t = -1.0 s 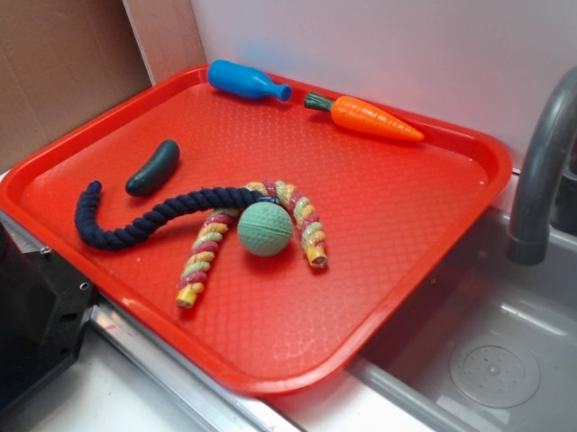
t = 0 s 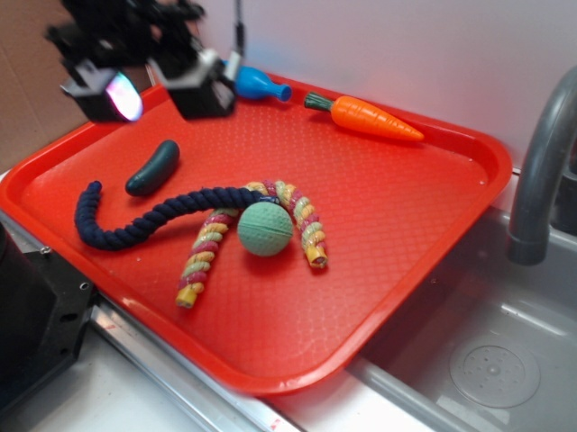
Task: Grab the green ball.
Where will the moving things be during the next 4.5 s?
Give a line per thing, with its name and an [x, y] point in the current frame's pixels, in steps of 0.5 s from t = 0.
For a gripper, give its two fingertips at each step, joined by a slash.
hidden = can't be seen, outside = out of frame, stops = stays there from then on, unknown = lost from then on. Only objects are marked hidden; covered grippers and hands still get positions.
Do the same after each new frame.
green ball: [265, 229] [265, 229] [265, 229] [265, 229] [265, 228] [265, 227] [265, 227] [267, 227] [277, 230] [272, 196]
multicolored rope: [250, 230] [250, 230] [250, 230] [250, 230] [251, 229] [252, 227] [253, 226] [254, 226] [254, 226] [259, 222]
robot's right gripper: [134, 115]/[209, 109] [202, 173]/[269, 186] [203, 174]/[270, 187] [203, 174]/[270, 187] [208, 274]/[286, 286] [241, 286]/[312, 306] [226, 215]/[297, 227] [249, 222]/[321, 237] [279, 232]/[328, 244] [256, 171]/[283, 173]

